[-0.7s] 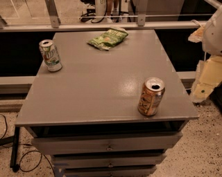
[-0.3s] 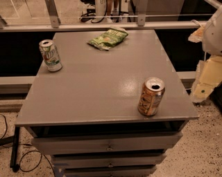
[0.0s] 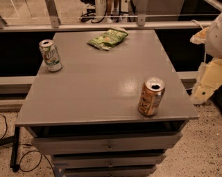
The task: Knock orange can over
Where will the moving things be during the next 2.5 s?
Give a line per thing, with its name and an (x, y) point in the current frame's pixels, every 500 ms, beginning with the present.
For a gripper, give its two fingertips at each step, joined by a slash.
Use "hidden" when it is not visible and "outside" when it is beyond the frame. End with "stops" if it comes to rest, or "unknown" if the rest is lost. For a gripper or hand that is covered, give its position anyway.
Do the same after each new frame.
orange can: (151, 97) (151, 97) (151, 97) (146, 95) (132, 88) (118, 81)
robot gripper: (191, 40)/(193, 101) (192, 60)/(187, 115) (183, 73)/(176, 119) (169, 75)/(161, 116) (149, 65)/(141, 102) (130, 55)/(121, 89)

